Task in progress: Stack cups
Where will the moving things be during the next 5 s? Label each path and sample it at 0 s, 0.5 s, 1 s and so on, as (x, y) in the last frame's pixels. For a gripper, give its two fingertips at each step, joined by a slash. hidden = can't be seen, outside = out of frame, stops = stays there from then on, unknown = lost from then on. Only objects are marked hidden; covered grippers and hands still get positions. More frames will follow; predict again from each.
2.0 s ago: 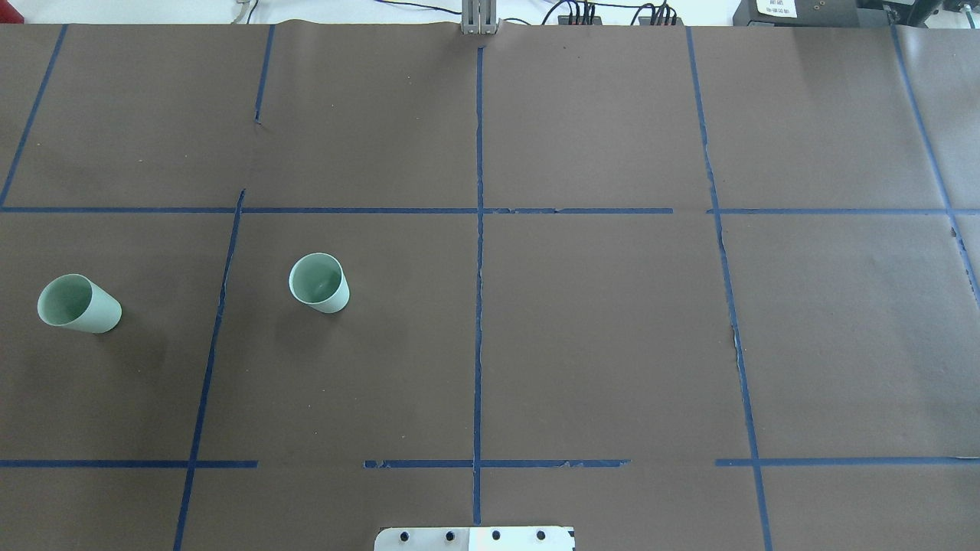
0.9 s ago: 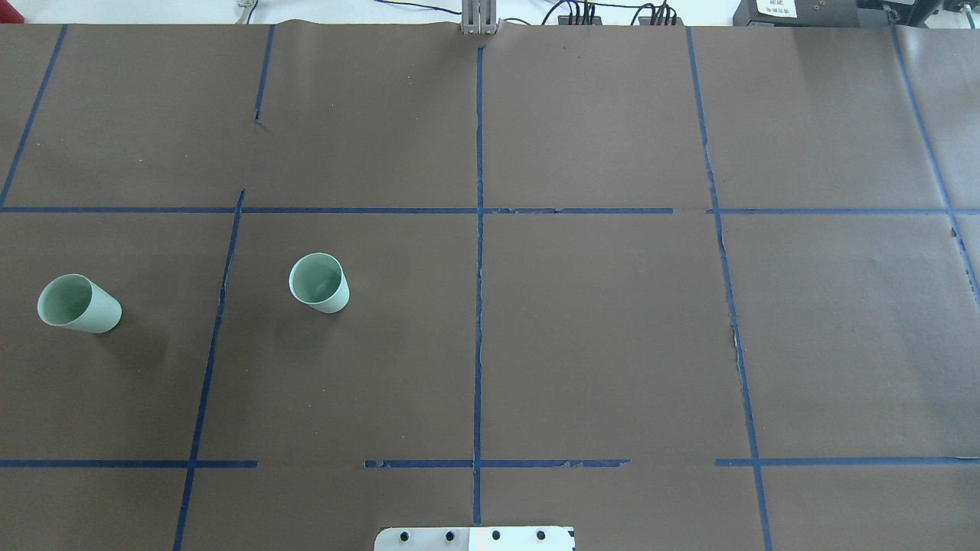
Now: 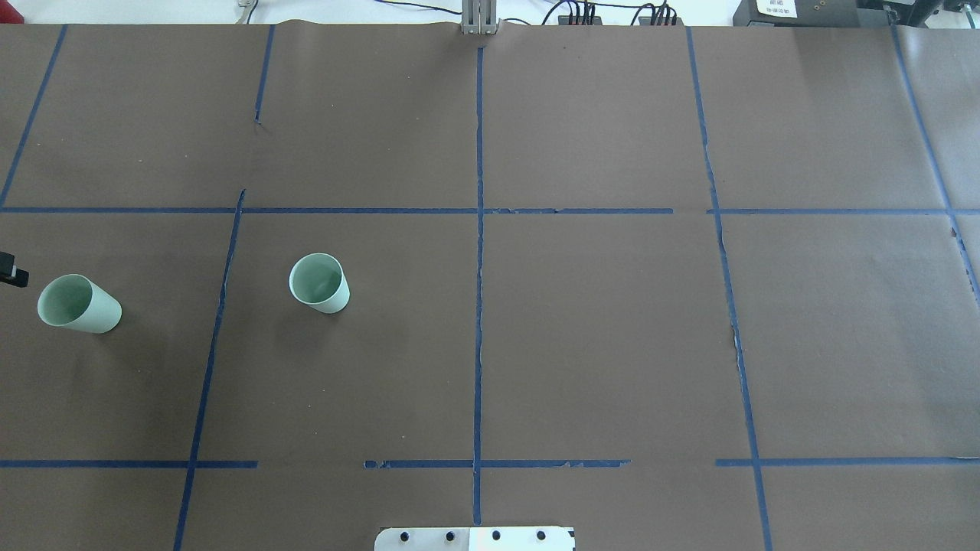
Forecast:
pale green cup: (80, 303) (80, 303) (80, 303) (80, 301) (70, 282) (89, 246) (167, 204) (258, 231) (294, 242) (300, 245) (302, 250)
black two-finger gripper: (26, 282)/(0, 291) (57, 292)/(3, 301) (78, 298)/(19, 307) (70, 305)/(42, 308) (50, 289)/(34, 293) (67, 254)/(51, 258) (144, 213)/(130, 218) (237, 240)/(226, 246) (274, 251)/(263, 257) (280, 254)/(269, 260) (282, 259)/(271, 265)

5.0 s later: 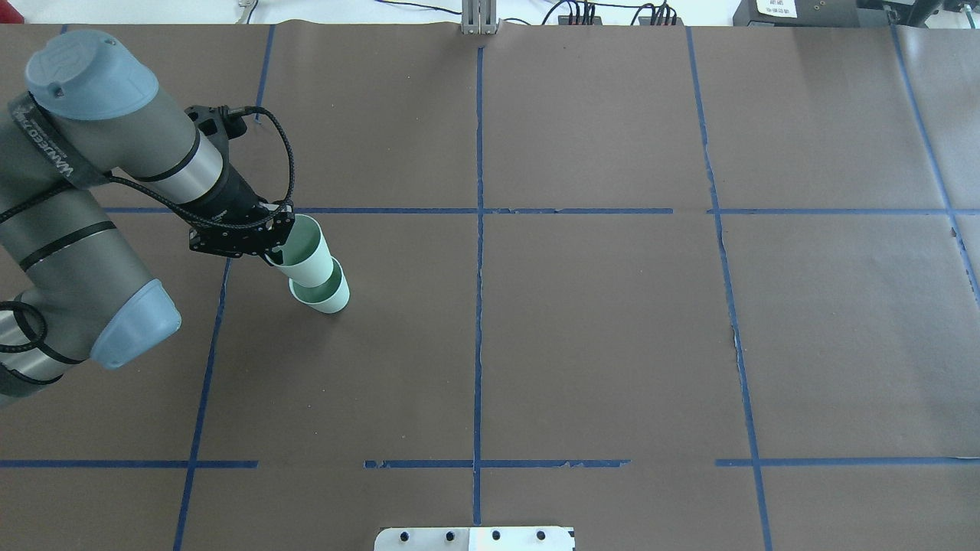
pale green cup: (302, 249) (314, 276) stops
black two-finger gripper: (282, 259)/(271, 265) (299, 253)/(253, 268) (261, 219)/(202, 233) (220, 184)/(150, 196) outside outside outside outside outside outside outside

